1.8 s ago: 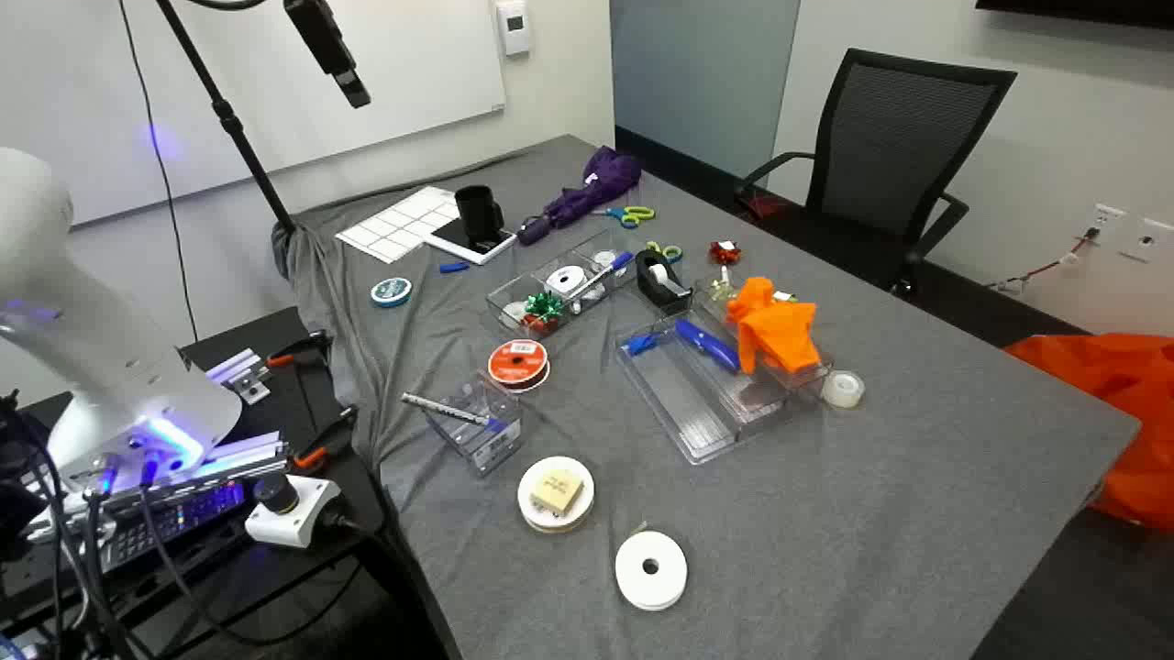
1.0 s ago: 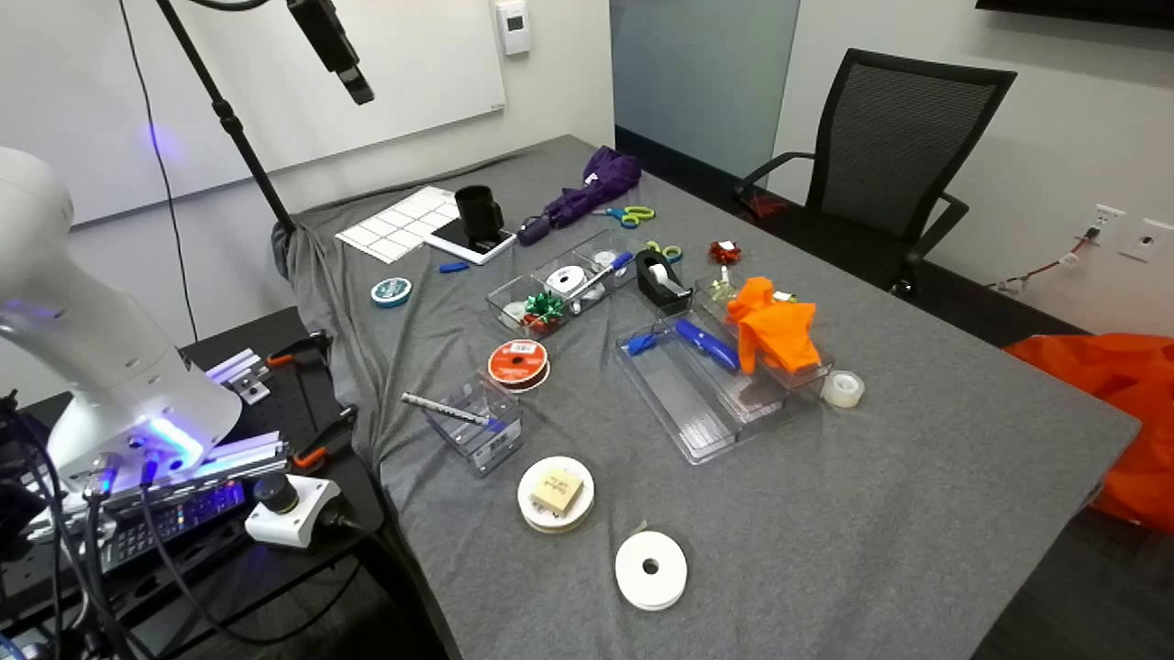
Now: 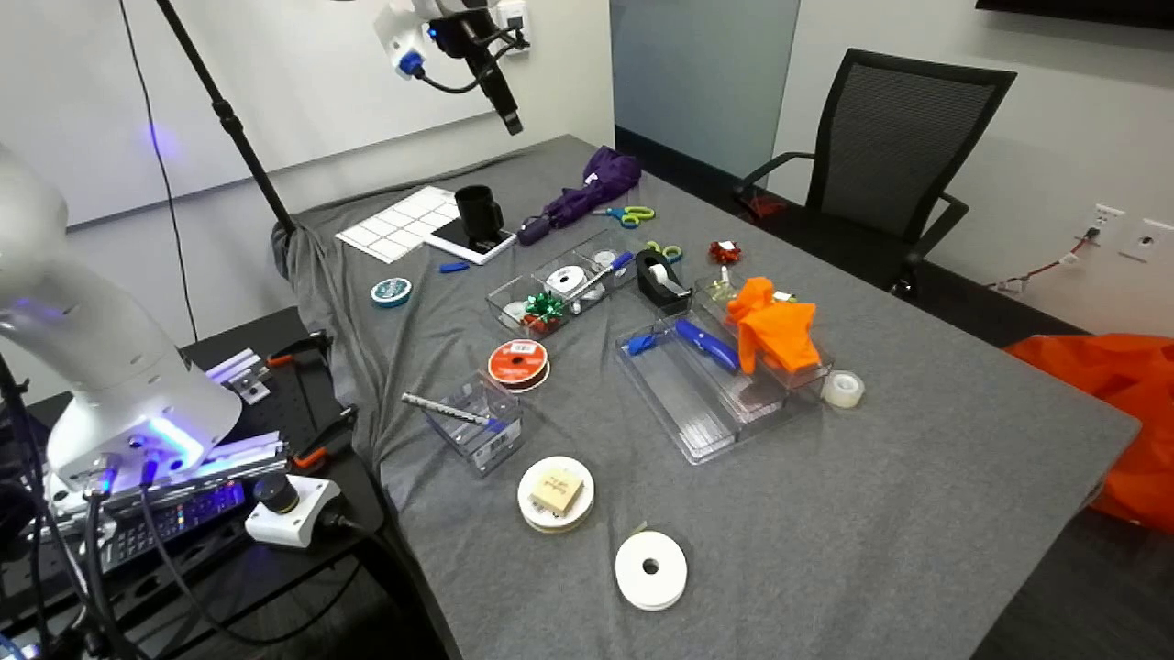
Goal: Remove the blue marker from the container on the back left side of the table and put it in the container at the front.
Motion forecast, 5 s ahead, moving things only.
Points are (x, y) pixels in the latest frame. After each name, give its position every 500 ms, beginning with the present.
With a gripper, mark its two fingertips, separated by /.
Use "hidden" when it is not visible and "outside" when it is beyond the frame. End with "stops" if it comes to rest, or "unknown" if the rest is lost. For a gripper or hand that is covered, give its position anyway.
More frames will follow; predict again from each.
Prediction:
gripper: (518, 128)/(499, 101) (569, 166)/(549, 146) (587, 178)/(566, 158) (597, 201)/(577, 181) (621, 237)/(602, 217) (629, 257)/(609, 237) (629, 267)/(614, 252) (632, 266)/(627, 262) (634, 263)/(630, 260) (646, 237)/(641, 233) (644, 229)/(637, 225)

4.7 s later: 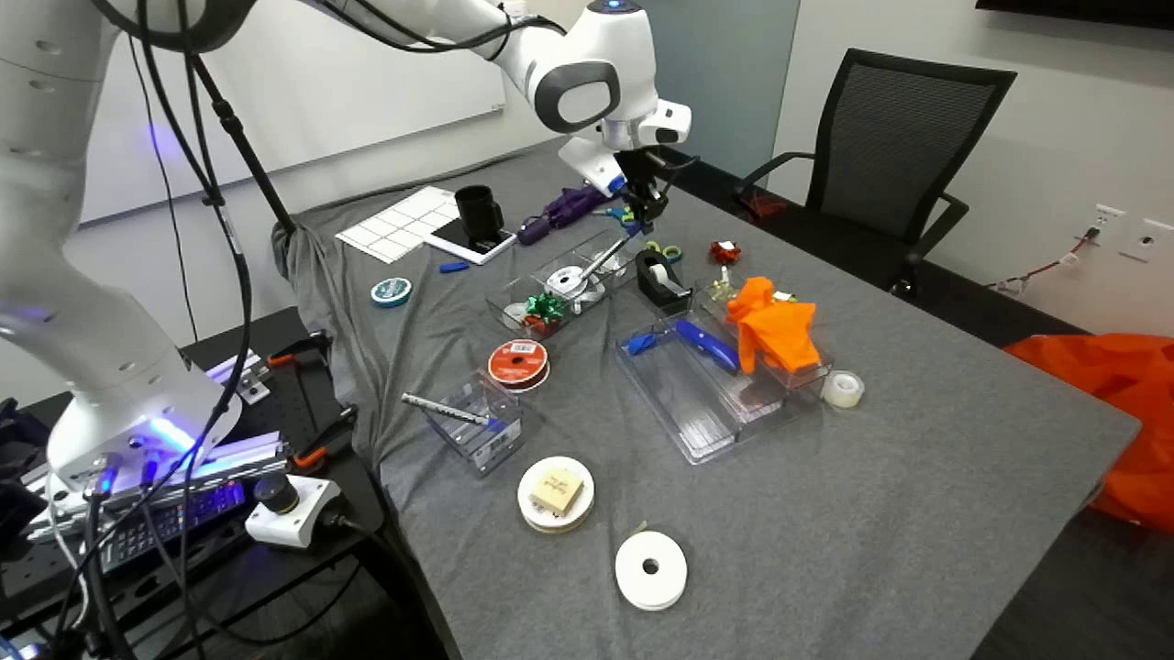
blue-capped marker: (611, 251) (587, 266) (563, 281) (546, 292) (545, 292) (515, 303) (487, 328) (468, 367) (463, 399) (457, 423) (447, 412)
gripper: (648, 231)/(643, 227) (634, 224)/(626, 220) (589, 233)/(579, 230) (569, 253)/(559, 250) (565, 257)/(554, 255) (530, 264)/(519, 263) (486, 288)/(474, 290) (449, 322)/(439, 326) (419, 373)/(409, 378) (415, 390)/(407, 396) (385, 361)/(379, 366)

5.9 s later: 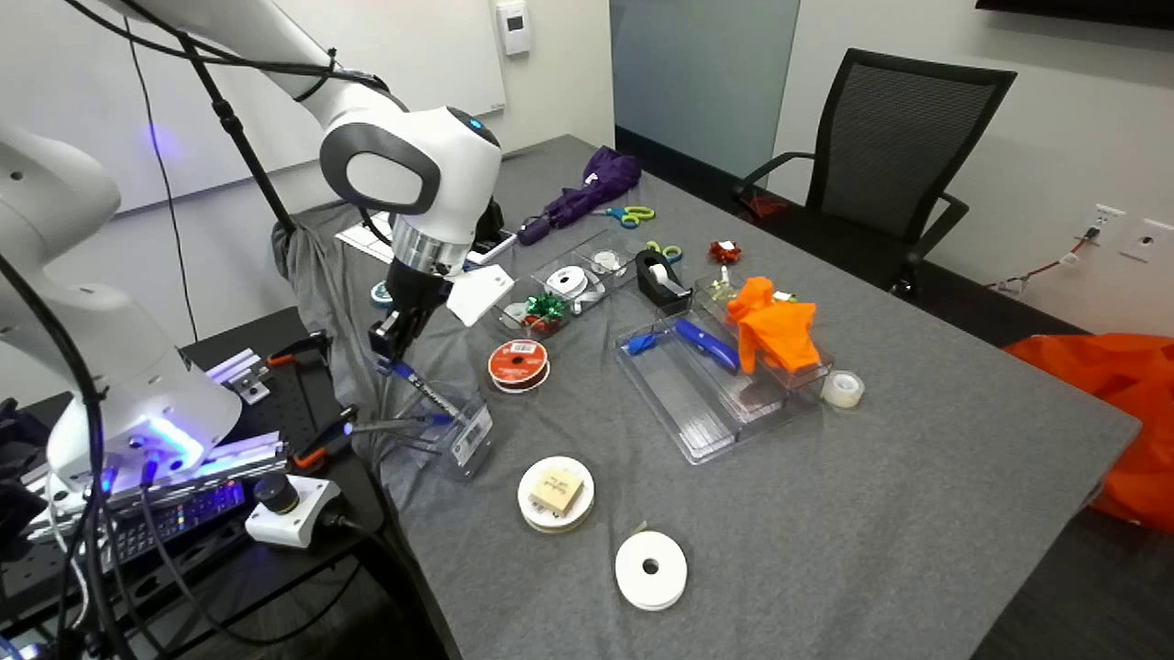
gripper: (393, 365)/(387, 371) (408, 382)/(393, 395) (419, 351)/(377, 380) (444, 297)/(382, 320) (480, 263)/(415, 266) (531, 243)/(471, 232) (565, 247)/(509, 230) (571, 249)/(515, 232) (571, 250)/(515, 233) (583, 261)/(527, 246) (600, 289)/(545, 275)

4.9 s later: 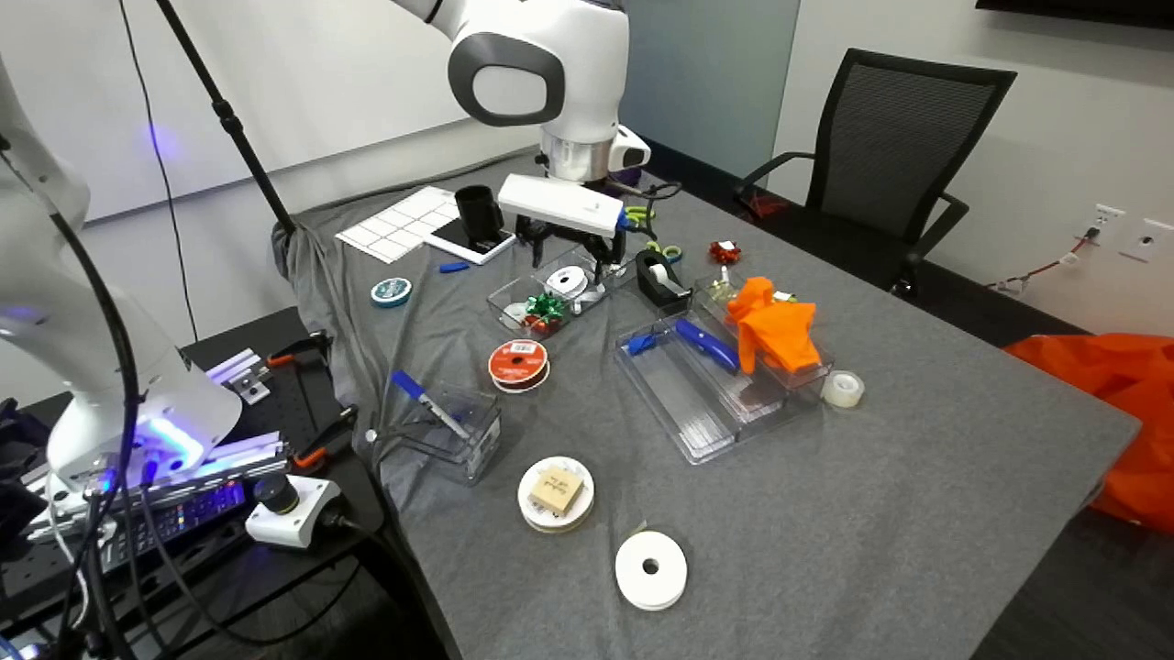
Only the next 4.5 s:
clear tiered organizer: (721, 372) (721, 372) (721, 372) (721, 372) (723, 372) (733, 368) (743, 365) (750, 362) (756, 360) (759, 359)
orange cloth: (774, 326) (774, 326) (774, 326) (774, 326) (774, 326) (785, 327) (796, 328) (804, 329) (811, 330) (814, 330)
blue utility knife: (708, 345) (708, 345) (708, 345) (708, 345) (710, 345) (720, 342) (730, 340) (738, 339) (745, 338) (748, 337)
small blue tool: (642, 343) (642, 343) (642, 343) (642, 343) (644, 341) (656, 336) (668, 330) (678, 327) (686, 325) (690, 325)
gripper: (597, 280)/(541, 266) (606, 302)/(557, 283) (612, 304)/(566, 283) (615, 335)/(578, 307) (623, 364)/(603, 335) (623, 358)/(617, 348) (635, 348)/(635, 348) (660, 340)/(659, 340) (663, 340)/(663, 340) (656, 329)/(656, 329)

